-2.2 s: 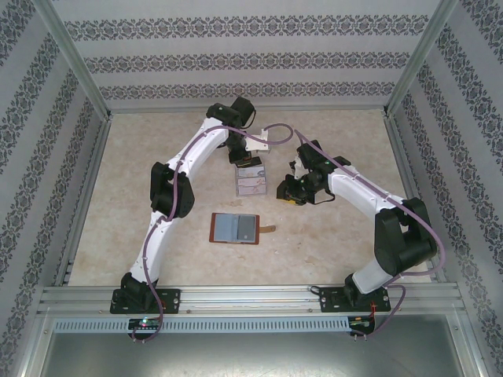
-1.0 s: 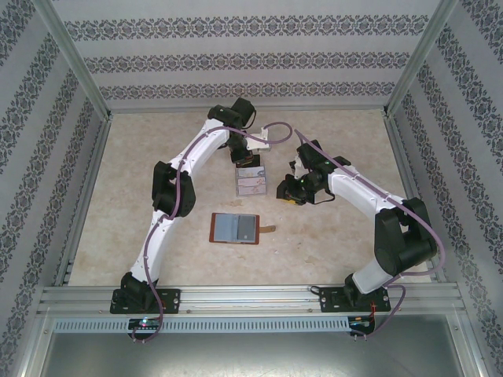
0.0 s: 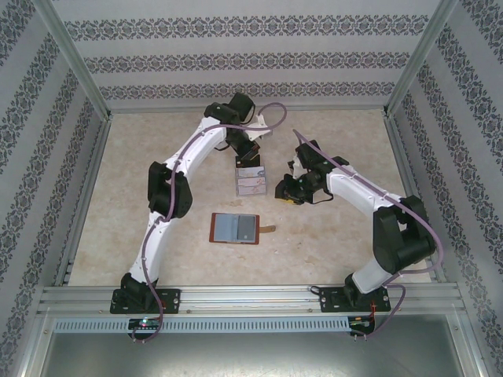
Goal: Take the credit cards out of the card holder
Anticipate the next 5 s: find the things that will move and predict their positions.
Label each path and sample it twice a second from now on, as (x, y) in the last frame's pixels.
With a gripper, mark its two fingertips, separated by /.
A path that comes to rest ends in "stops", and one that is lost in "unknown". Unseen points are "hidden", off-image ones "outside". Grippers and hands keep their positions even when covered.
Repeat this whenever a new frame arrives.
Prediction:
robot's left gripper: (253, 155)/(253, 155) (249, 167)/(250, 167) (244, 179)/(245, 179) (245, 196)/(247, 196) (249, 217)/(254, 217) (245, 223)/(254, 222) (238, 225)/(252, 225) (234, 226)/(249, 226) (234, 227)/(244, 227) (232, 221)/(239, 221) (226, 218)/(229, 218)
robot's right gripper: (276, 198)/(283, 200) (261, 208)/(267, 210) (256, 219)/(262, 220) (261, 228)/(268, 230) stops

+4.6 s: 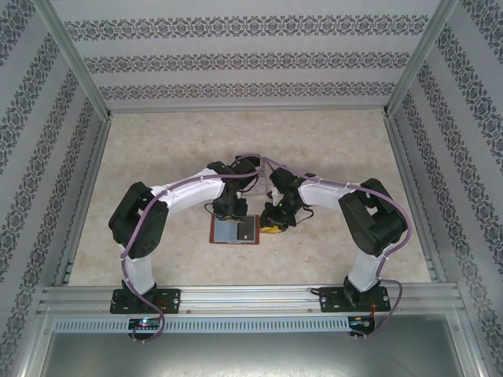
robot's left gripper: (231, 220)/(237, 221) (225, 219)/(226, 219) (216, 227)/(218, 227) (207, 219)/(211, 220) (228, 220)/(232, 219) (236, 222)/(239, 221) (238, 224)/(242, 223) (240, 226)/(244, 225) (240, 227)/(247, 225) (235, 226)/(243, 224) (234, 223)/(242, 222)
robot's right gripper: (262, 229)/(268, 231) (262, 229)/(268, 231) (262, 229)/(268, 231) (262, 229)/(269, 231) (262, 230)/(266, 231) (253, 225)/(257, 226) stops

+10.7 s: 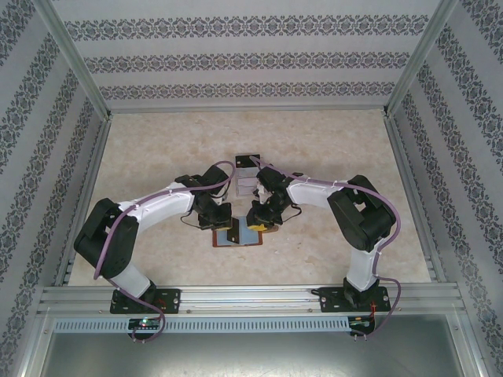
black credit card: (233, 230) (233, 231) (234, 231) (236, 218) (238, 205) (243, 179) (247, 157) (250, 155) (250, 159) stops
robot's left gripper: (227, 228)/(228, 228) (228, 227)/(230, 227) (231, 229)/(234, 228) (233, 226)/(233, 226) (237, 205)/(237, 205) (240, 180)/(240, 180) (242, 152)/(242, 152) (246, 154)/(246, 154) (246, 157)/(246, 158) (243, 156)/(244, 160) (242, 155)/(243, 162)
robot's right gripper: (249, 227)/(254, 229) (249, 227)/(255, 229) (249, 227)/(254, 229) (254, 225)/(259, 226) (268, 209)/(272, 211) (276, 207)/(280, 209) (277, 204)/(282, 206) (278, 206)/(283, 208) stops

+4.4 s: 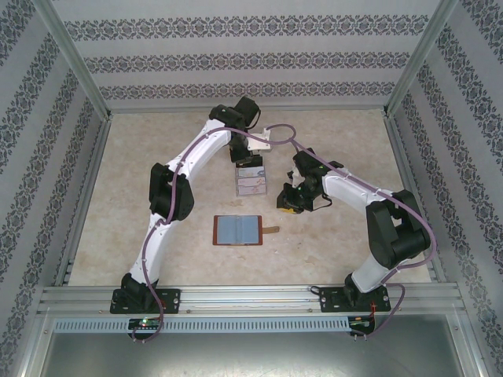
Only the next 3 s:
robot's left gripper: (244, 156)/(245, 159) (242, 156)/(243, 162) (233, 146)/(240, 163) (195, 152)/(215, 170) (148, 174)/(176, 179) (142, 180)/(168, 178) (149, 178)/(175, 177)
robot's right gripper: (279, 208)/(284, 210) (279, 209)/(284, 211) (287, 199)/(301, 204) (306, 182)/(331, 187) (320, 170)/(346, 172) (323, 172)/(350, 172) (325, 172)/(351, 172)

